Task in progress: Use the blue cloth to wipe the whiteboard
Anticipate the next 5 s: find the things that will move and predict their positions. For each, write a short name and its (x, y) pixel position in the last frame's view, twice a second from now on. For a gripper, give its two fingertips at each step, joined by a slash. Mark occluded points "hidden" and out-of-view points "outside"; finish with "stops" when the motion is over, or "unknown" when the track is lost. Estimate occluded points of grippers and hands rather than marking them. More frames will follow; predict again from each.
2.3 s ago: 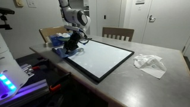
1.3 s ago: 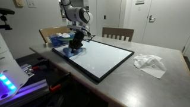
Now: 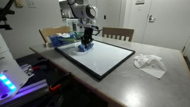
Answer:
blue cloth: (85, 47) (87, 47) (87, 47) (89, 46) (92, 45) (94, 44) (94, 43) (93, 42) (92, 42) (89, 43) (86, 43)
gripper: (86, 48)/(85, 48) (87, 47)/(86, 47) (87, 47)/(86, 47) (88, 46)/(87, 46) (92, 44)/(91, 44) (95, 45)/(94, 44) (95, 43)/(94, 43) (94, 43)/(93, 43) (92, 43)/(91, 43) (88, 44)/(88, 44) (86, 44)/(85, 44)

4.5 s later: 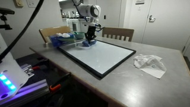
blue cloth: (89, 43) (87, 43) (83, 44) (82, 44) (81, 44) (81, 44) (78, 45) (77, 45) (76, 46) (73, 46) (68, 48)
black-framed whiteboard: (98, 55) (98, 55) (97, 55) (97, 55) (96, 55) (96, 55) (94, 55) stops
gripper: (89, 44)/(88, 44) (86, 44)/(85, 44) (83, 45)/(82, 44) (81, 45)/(80, 45) (81, 45)/(80, 45) (80, 45)/(79, 45) (78, 45)/(77, 45) (76, 46)/(76, 46) (76, 46)/(75, 46) (73, 47)/(72, 47) (67, 49)/(66, 48)

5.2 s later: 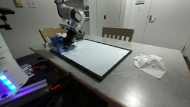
blue cloth: (65, 48) (63, 49) (60, 48) (60, 48) (64, 47) (69, 46) (72, 44) (76, 43) (77, 43) (79, 42) (82, 40)
gripper: (64, 49)/(64, 49) (62, 50)/(61, 49) (59, 49)/(58, 49) (59, 49)/(58, 49) (63, 48)/(62, 48) (68, 47)/(67, 46) (71, 46)/(71, 45) (76, 44)/(75, 44) (77, 44)/(76, 43) (79, 43)/(78, 43) (84, 41)/(83, 41)

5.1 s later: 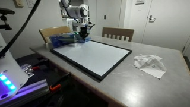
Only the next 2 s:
gripper: (84, 41)/(83, 41) (85, 40)/(84, 40) (85, 40)/(83, 40) (87, 39)/(82, 38) (86, 36)/(80, 35)

